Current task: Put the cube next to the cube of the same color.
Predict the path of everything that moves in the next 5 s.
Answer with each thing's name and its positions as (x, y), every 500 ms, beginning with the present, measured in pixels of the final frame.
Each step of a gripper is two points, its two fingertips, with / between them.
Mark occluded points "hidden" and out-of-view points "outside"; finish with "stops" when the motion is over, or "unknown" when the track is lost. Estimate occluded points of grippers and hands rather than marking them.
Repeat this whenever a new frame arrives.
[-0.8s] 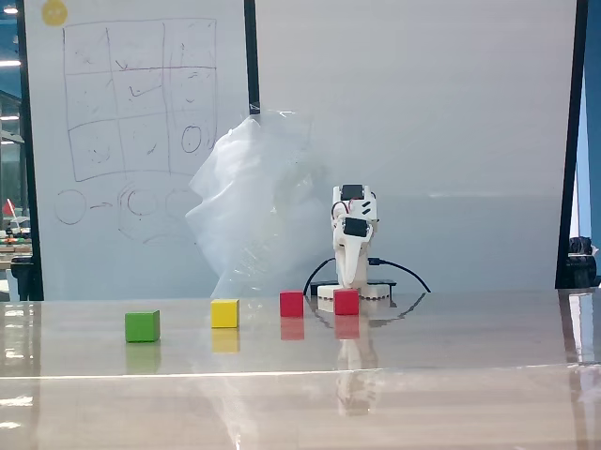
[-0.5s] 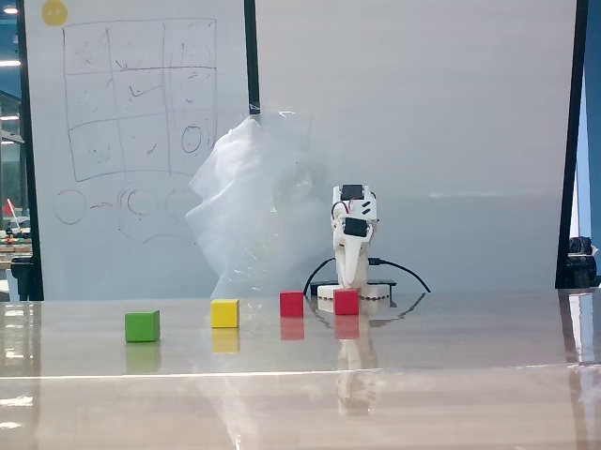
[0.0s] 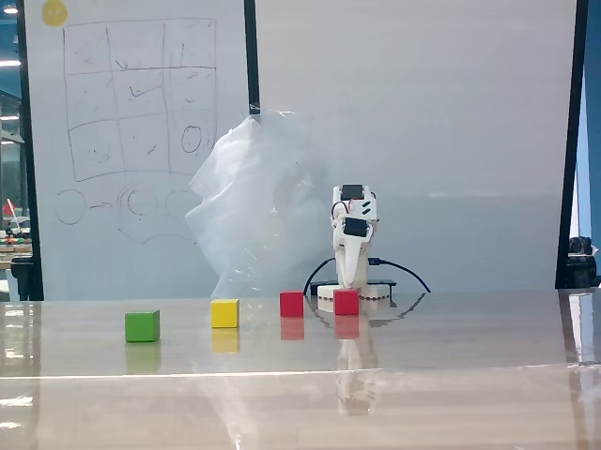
red cube: (347, 302) (347, 302) (347, 302) (347, 302) (347, 302) (347, 302) (347, 302) (347, 302) (347, 299) (348, 287) (349, 275)
white robot gripper: (347, 286)/(348, 283) (347, 286)/(348, 283) (347, 286)/(348, 283) (345, 284)/(346, 281) (336, 276)/(338, 273) (339, 257)/(341, 256) (353, 262)/(348, 262) (352, 281)/(346, 285) (345, 294)/(342, 300) (348, 288)/(344, 291) (350, 282)/(347, 281)

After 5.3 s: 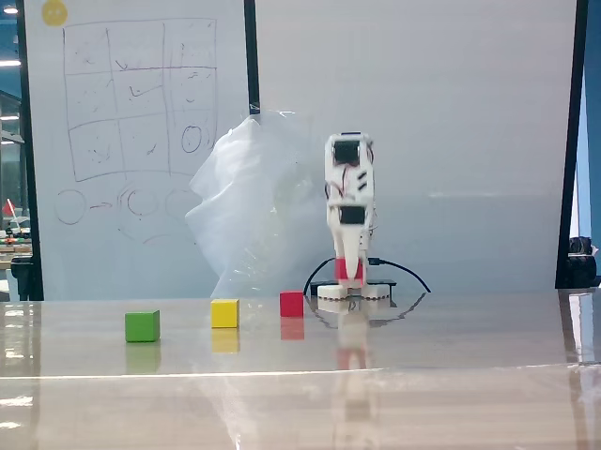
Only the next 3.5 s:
red cube: (349, 268) (312, 240) (262, 276) (255, 294) (251, 305) stops
white robot gripper: (351, 278)/(348, 276) (314, 249)/(313, 247) (261, 286)/(265, 283) (253, 305)/(258, 301) (252, 317)/(256, 312) (263, 302)/(265, 297) (291, 233)/(295, 230) (337, 213)/(339, 211)

